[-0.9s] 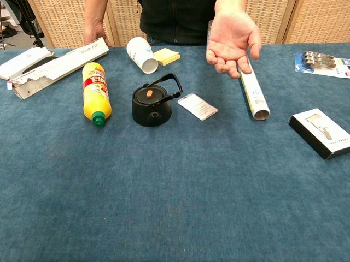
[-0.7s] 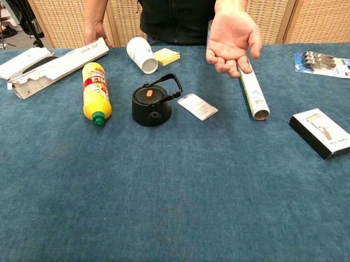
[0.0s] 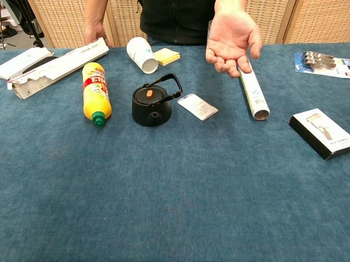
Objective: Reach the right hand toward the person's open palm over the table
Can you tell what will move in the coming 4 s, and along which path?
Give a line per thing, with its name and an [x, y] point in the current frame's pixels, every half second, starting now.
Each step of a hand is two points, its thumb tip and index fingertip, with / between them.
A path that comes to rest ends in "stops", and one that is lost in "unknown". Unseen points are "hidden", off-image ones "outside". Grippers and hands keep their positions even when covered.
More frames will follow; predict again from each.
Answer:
black and white product box: [323, 134] [323, 134] [323, 134] [326, 132] [335, 107] [336, 42] [300, 1] [248, 21] [233, 32]
black and white robot hand: outside [349, 147]/[306, 99] [336, 155]/[285, 110] [332, 154]/[292, 116] [342, 132]/[314, 100] [337, 64]/[312, 38] [293, 19]/[276, 0] [244, 46]/[231, 0] [232, 64]/[236, 0]

